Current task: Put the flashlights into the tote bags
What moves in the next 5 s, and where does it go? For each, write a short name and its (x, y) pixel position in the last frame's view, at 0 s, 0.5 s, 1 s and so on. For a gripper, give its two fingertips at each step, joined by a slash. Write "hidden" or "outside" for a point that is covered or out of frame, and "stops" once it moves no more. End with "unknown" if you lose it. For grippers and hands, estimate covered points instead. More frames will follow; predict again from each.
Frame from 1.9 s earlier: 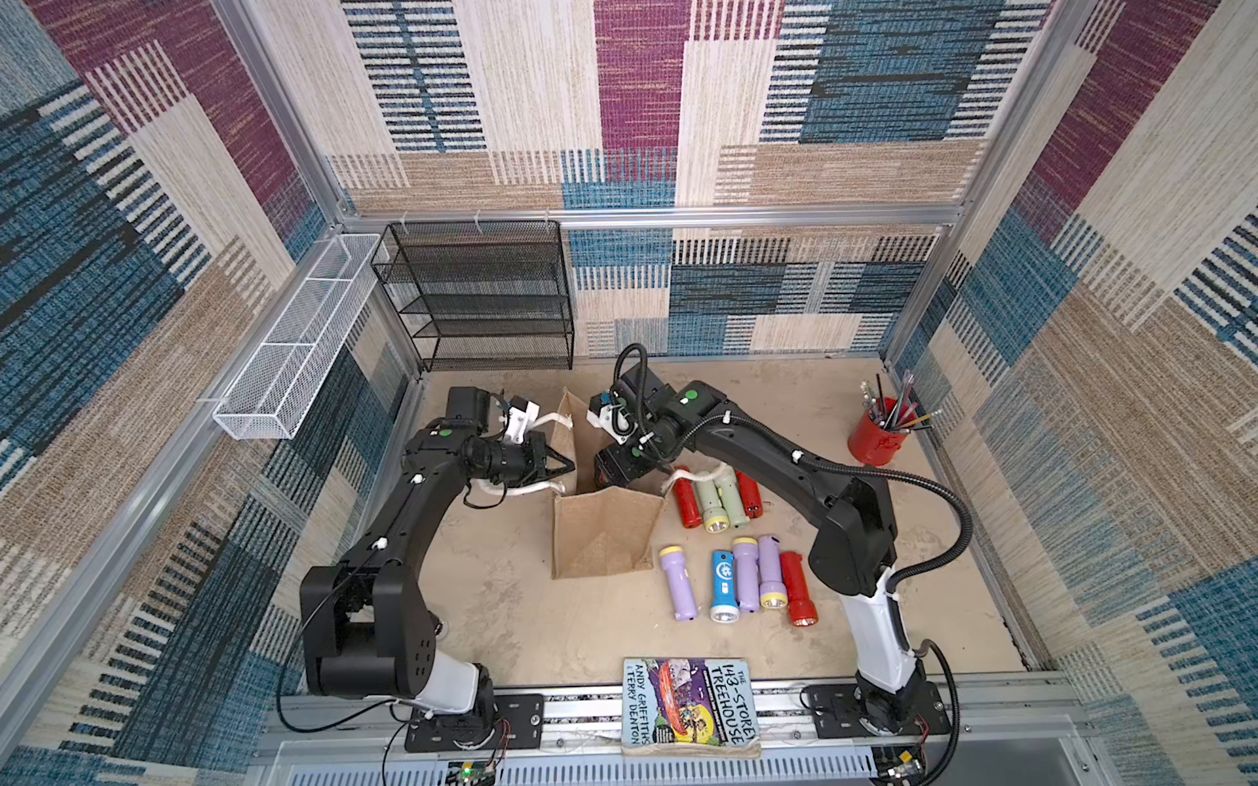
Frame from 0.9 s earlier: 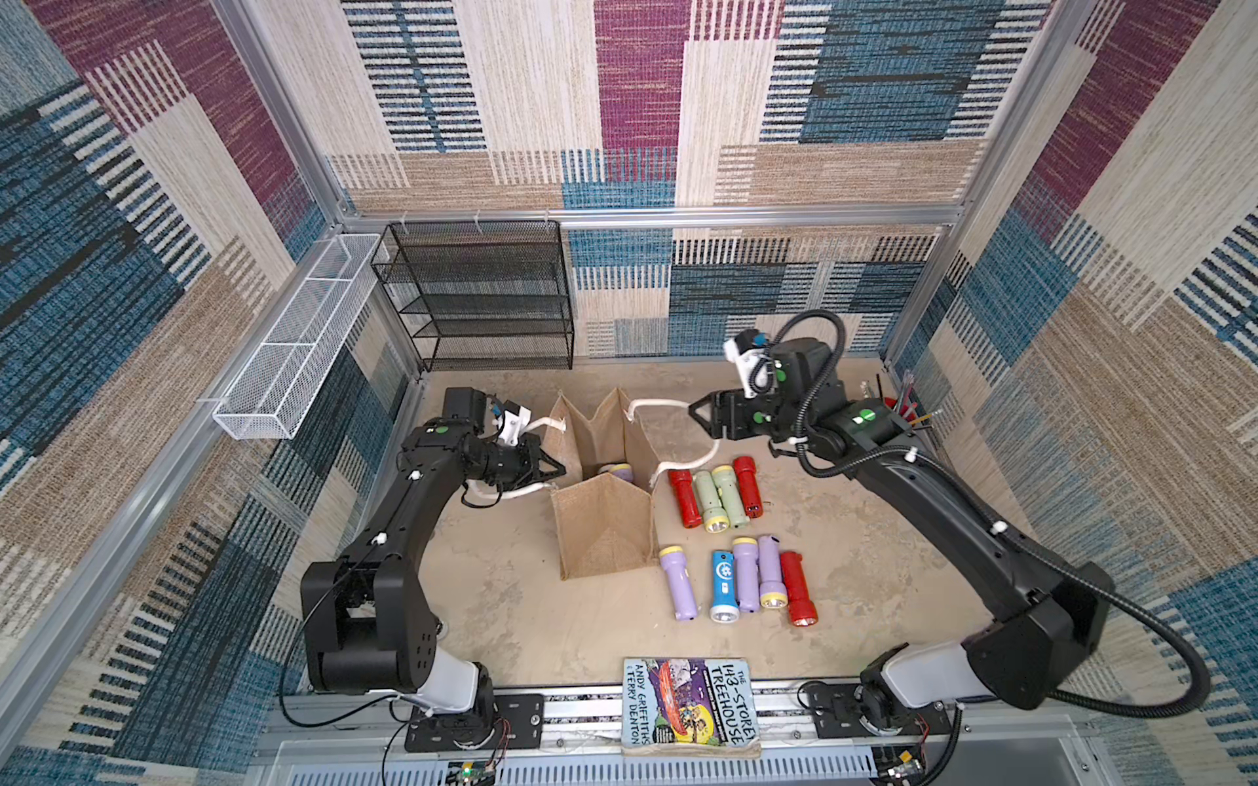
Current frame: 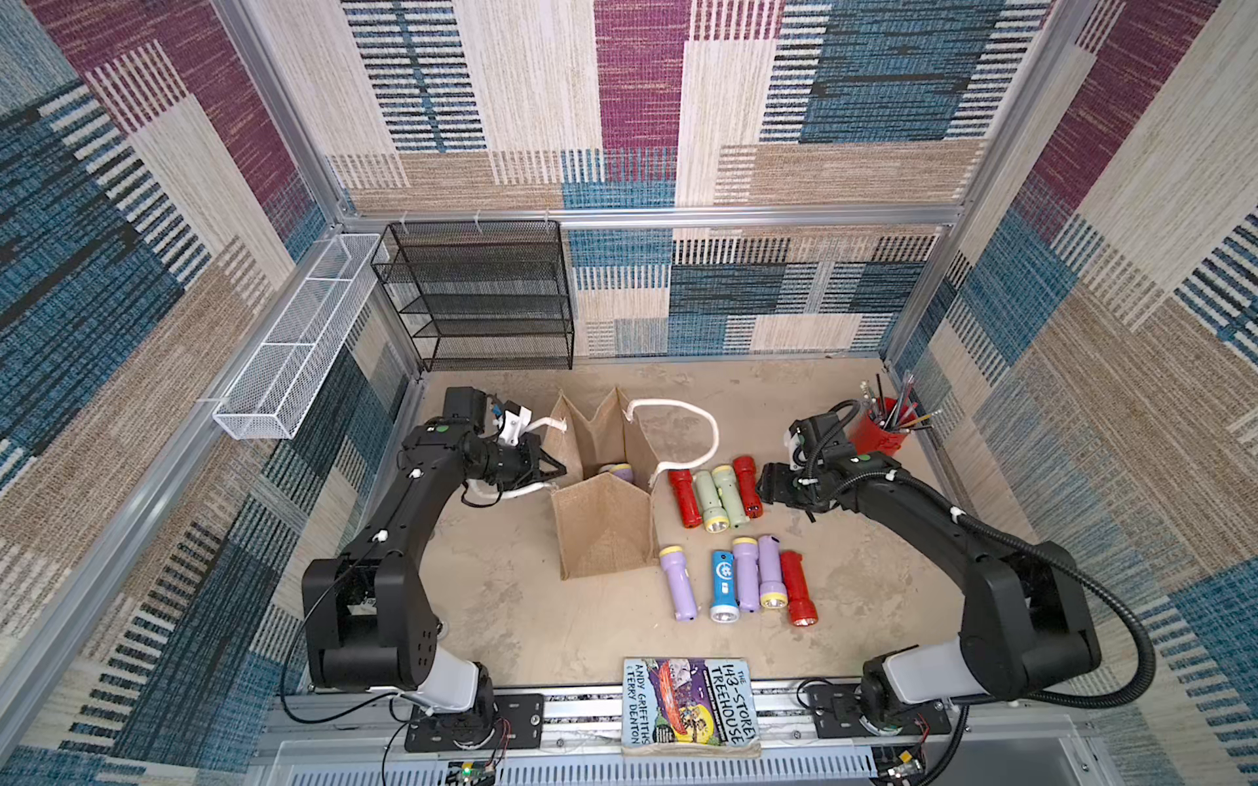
red flashlight: (749, 485) (749, 485) (754, 487) (759, 484) (766, 435) (687, 365) (587, 405) (589, 453) (597, 484) stops
robot's right gripper: (756, 489)/(788, 495) (747, 492)/(776, 497) (744, 500)/(771, 502) (754, 503)/(772, 503) (756, 459)/(775, 460) (677, 377)/(696, 375) (569, 428)/(584, 420) (585, 490)/(599, 481) (592, 509)/(605, 501) (591, 527)/(608, 518) (584, 517)/(608, 503)

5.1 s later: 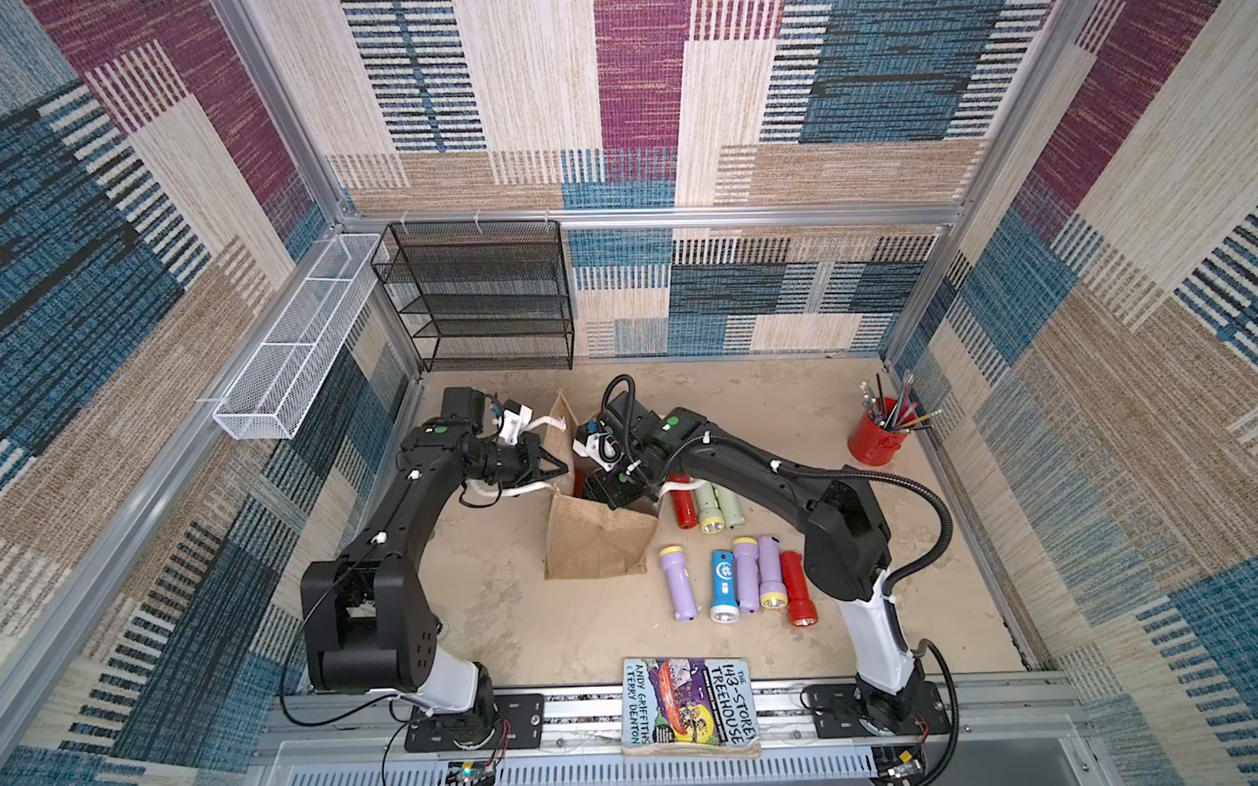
red flashlight: (798, 589) (798, 589) (798, 589) (798, 589) (798, 589) (798, 589) (798, 589) (797, 589) (788, 567) (757, 467) (681, 397)
robot's right gripper: (582, 512)/(607, 498) (595, 450)/(623, 436) (725, 443)/(759, 445) (784, 551)/(825, 560) (783, 557)/(819, 567) (782, 570)/(811, 579) (781, 573)/(808, 581) (780, 580)/(808, 585) (783, 574)/(803, 578) (770, 475)/(790, 478) (656, 362)/(674, 361)

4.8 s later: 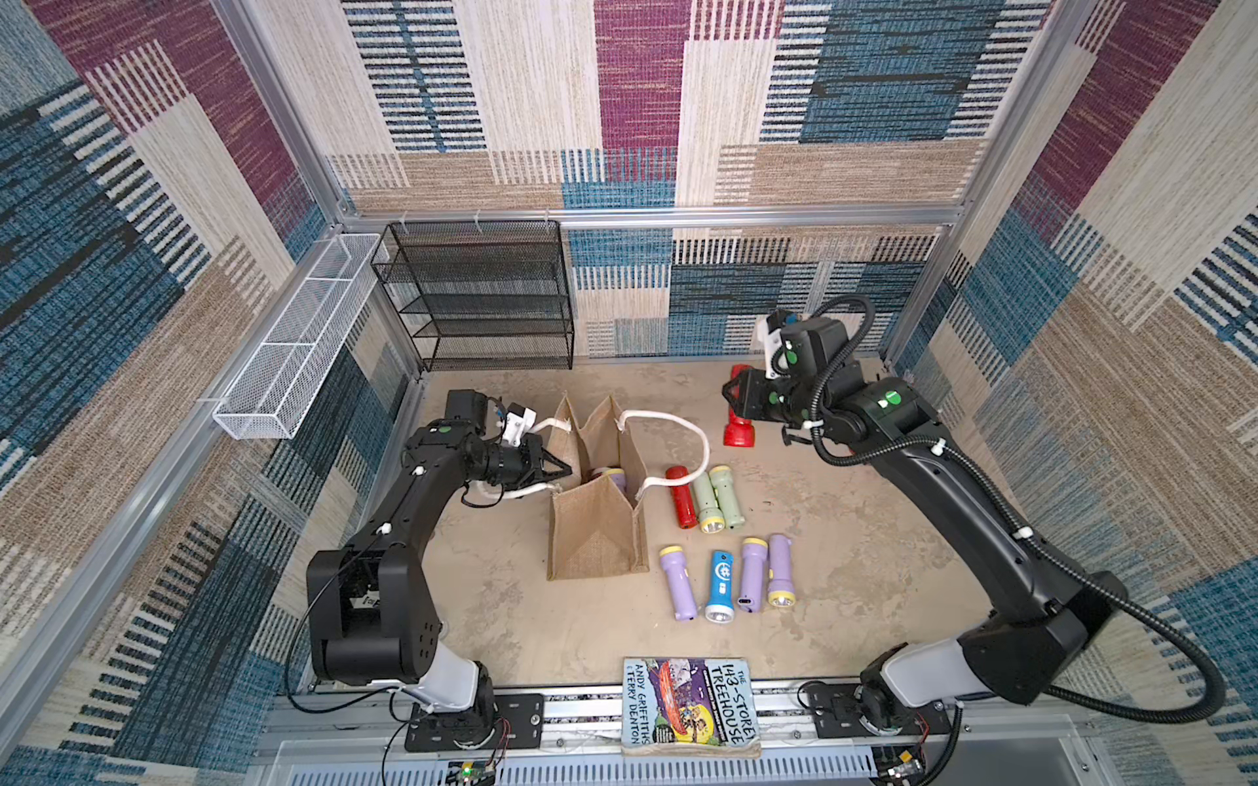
red flashlight: (739, 407) (594, 381) (590, 464) (590, 472) (600, 487) (598, 487) (598, 485) hidden (601, 481) stops
robot's right gripper: (723, 390)/(742, 393) (573, 366)/(589, 363) (571, 459)/(585, 454) (575, 469)/(588, 463) (610, 491)/(626, 484) (605, 475)/(621, 468) (608, 482)/(633, 471) (593, 446)/(626, 432) (633, 401)/(676, 388) (755, 465)/(794, 470) (733, 491)/(760, 494)

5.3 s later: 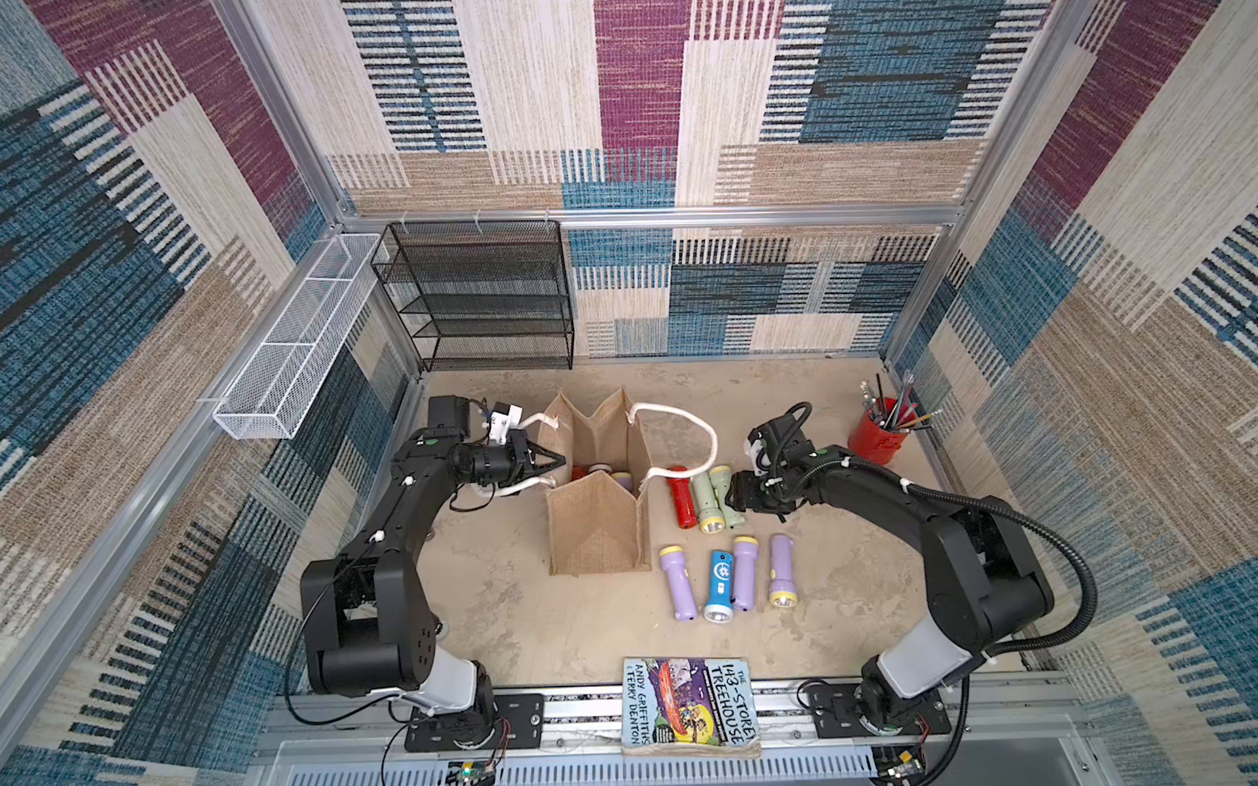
pale green flashlight: (727, 495) (728, 495) (729, 495) (729, 495) (734, 495) (738, 471) (720, 415) (645, 424) (570, 434) (596, 487) (584, 491)
robot's right gripper: (726, 501)/(753, 503) (723, 509)/(749, 509) (722, 511)/(745, 509) (729, 517)/(751, 514) (730, 512)/(748, 509) (732, 491)/(749, 488) (716, 405)/(735, 405) (604, 371)/(620, 369) (562, 453)/(576, 449) (589, 509)/(604, 506) (581, 512)/(597, 510)

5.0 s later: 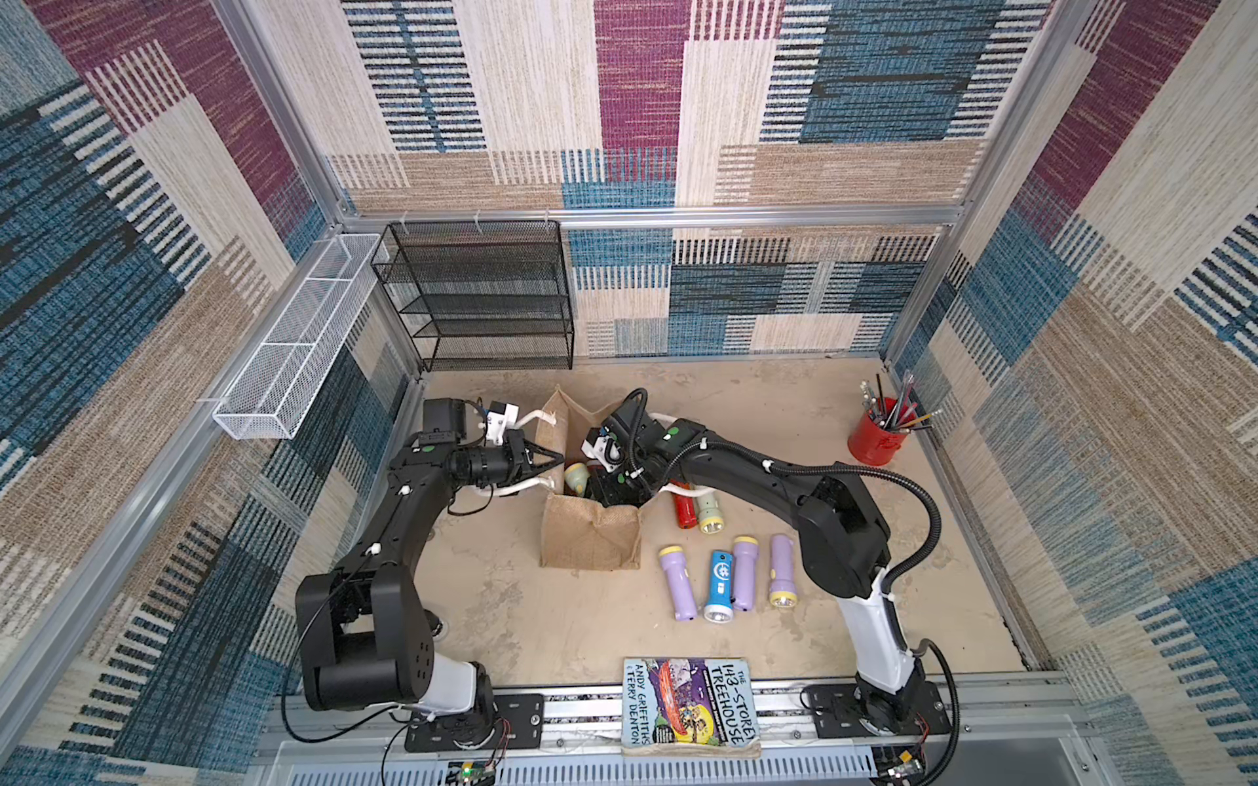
purple flashlight: (782, 572) (782, 572) (782, 572) (782, 572) (782, 572) (782, 572) (782, 572) (783, 572) (791, 569) (776, 520) (741, 393)
robot's right gripper: (581, 512)/(597, 510) (571, 503)/(598, 497) (575, 476)/(603, 465) (617, 418)/(644, 410) (749, 440)/(786, 448) (780, 533)/(823, 545) (768, 547)/(805, 555) (768, 559)/(800, 565) (779, 561)/(798, 564) (763, 506)/(781, 509) (724, 374)/(741, 376)

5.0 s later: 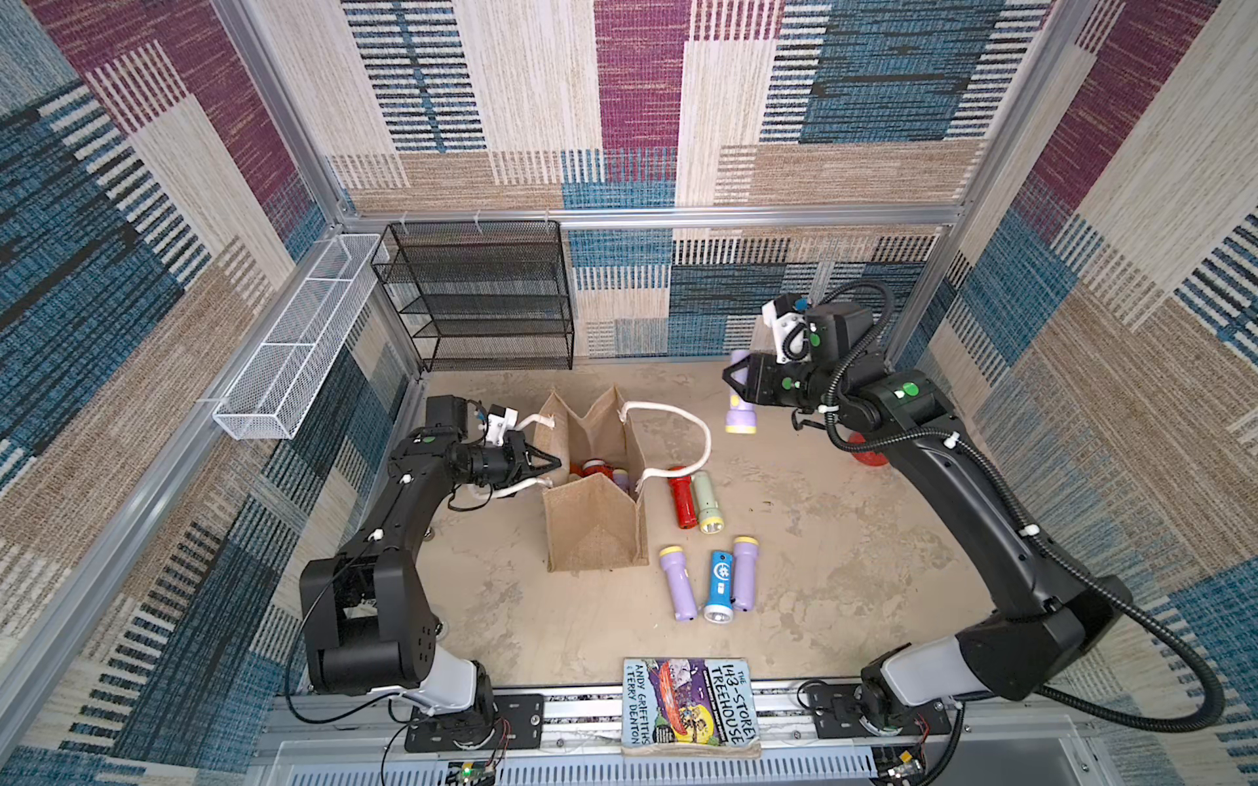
purple flashlight: (741, 393) (605, 385) (607, 452) hidden hidden hidden (621, 477) stops
robot's right gripper: (724, 374)/(741, 376) (586, 370)/(601, 366) (585, 445)/(599, 437) (609, 467)/(624, 458) (598, 473)/(614, 464) (593, 467)/(619, 453) (606, 423)/(638, 408) (707, 428)/(748, 423) (753, 472)/(791, 481) (754, 550)/(781, 562) (744, 580)/(772, 594)

